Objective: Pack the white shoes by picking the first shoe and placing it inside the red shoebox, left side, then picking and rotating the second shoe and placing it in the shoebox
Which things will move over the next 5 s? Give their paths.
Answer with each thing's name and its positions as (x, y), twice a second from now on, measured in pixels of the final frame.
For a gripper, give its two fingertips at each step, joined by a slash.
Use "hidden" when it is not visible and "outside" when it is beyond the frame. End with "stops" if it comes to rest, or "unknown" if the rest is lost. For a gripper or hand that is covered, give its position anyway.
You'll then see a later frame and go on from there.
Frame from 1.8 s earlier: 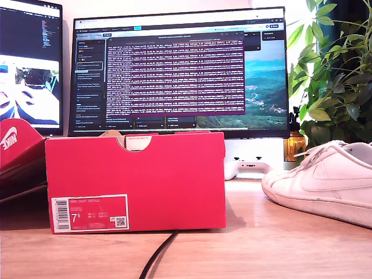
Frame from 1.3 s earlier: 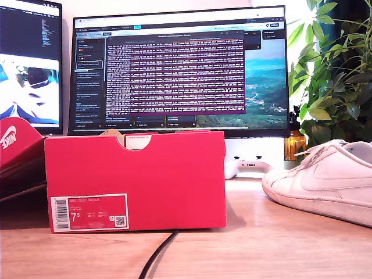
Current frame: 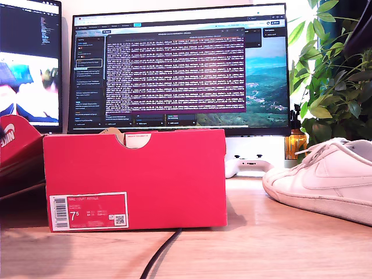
white sneaker: (334, 183) (334, 183) (334, 183) (334, 183) (311, 165) (255, 120) (199, 75) (170, 77) (159, 110) (149, 143) (142, 155)
left gripper: outside (30, 181)/(23, 174) (52, 181)/(47, 174) (56, 180)/(52, 175) stops
right gripper: (345, 55)/(349, 51) (342, 90)/(349, 85) (348, 135)/(356, 127) (355, 181)/(362, 165) (329, 175)/(337, 157) (257, 119)/(269, 112) (184, 64)/(200, 68) (148, 63)/(166, 71) (137, 98)/(155, 105) (127, 133)/(144, 140) (131, 121)/(147, 132)

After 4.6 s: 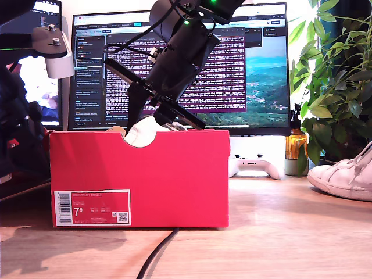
white sneaker: (146, 150) (141, 156) (136, 162) (131, 167) stops
white sneaker: (359, 176) (359, 176) (359, 176) (359, 176) (359, 176) (359, 176) (359, 176) (359, 176) (359, 176) (358, 175) (347, 171)
right gripper: (124, 139)/(141, 146) (132, 116)/(149, 128) (140, 92)/(157, 110) (165, 80)/(183, 98) (246, 109)/(268, 111) (284, 107)/(308, 104) (314, 96)/(344, 90) outside outside outside outside

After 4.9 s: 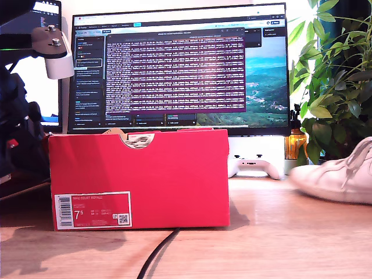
white sneaker: (351, 174) (337, 120) (289, 39) (232, 18) (186, 39) (183, 103) (188, 120) (186, 128) (182, 130) (186, 131) (197, 132)
right gripper: outside outside outside outside (196, 47)/(202, 50) (191, 97)/(197, 99) (192, 111)/(198, 113) (186, 120)/(192, 121) (183, 121)/(189, 122) (189, 123)/(195, 124) (201, 124)/(206, 125)

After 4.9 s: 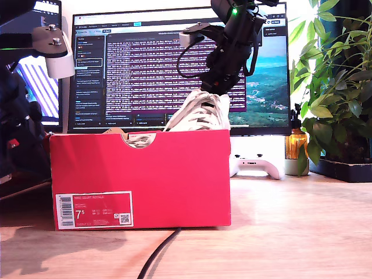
left gripper: (53, 181)/(50, 176) (53, 181)/(49, 177) (51, 181)/(47, 176) (48, 180)/(45, 175) (49, 163)/(46, 158) (62, 81)/(58, 77) (32, 73)/(31, 68) outside outside outside outside
right gripper: (202, 123)/(208, 124) (195, 127)/(201, 128) (211, 104)/(215, 104) (226, 81)/(230, 79) (250, 67)/(253, 64) (306, 85)/(310, 83) (322, 90)/(327, 87) (339, 126)/(344, 122) outside outside outside

